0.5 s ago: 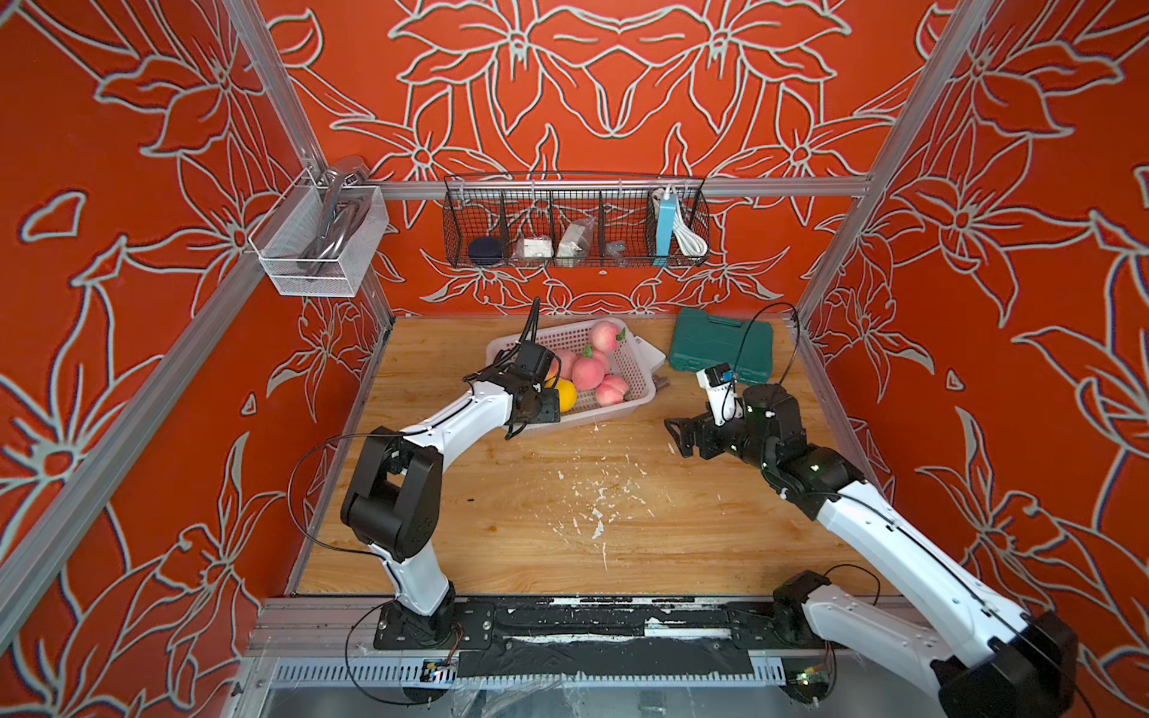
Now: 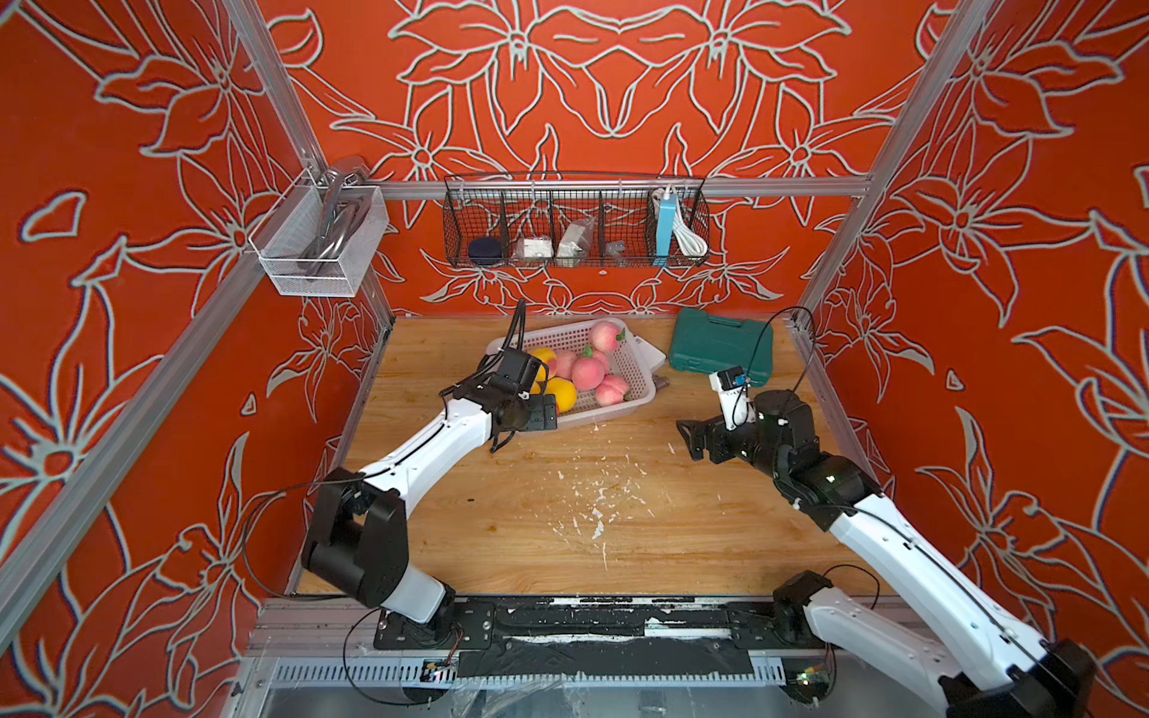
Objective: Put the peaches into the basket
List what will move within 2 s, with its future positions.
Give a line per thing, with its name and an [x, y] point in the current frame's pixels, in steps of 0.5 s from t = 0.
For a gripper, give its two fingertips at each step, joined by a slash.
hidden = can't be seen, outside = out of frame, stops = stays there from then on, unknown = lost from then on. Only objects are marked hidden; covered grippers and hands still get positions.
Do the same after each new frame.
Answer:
robot's left gripper: [507, 418]/[550, 414] [458, 445]/[505, 436] [446, 445]/[493, 437] [430, 434]/[474, 423] [434, 433]/[477, 425]
robot's right gripper: [679, 422]/[722, 407] [729, 439]/[782, 435] [741, 430]/[791, 429] [739, 424]/[786, 425] [740, 421]/[787, 423]

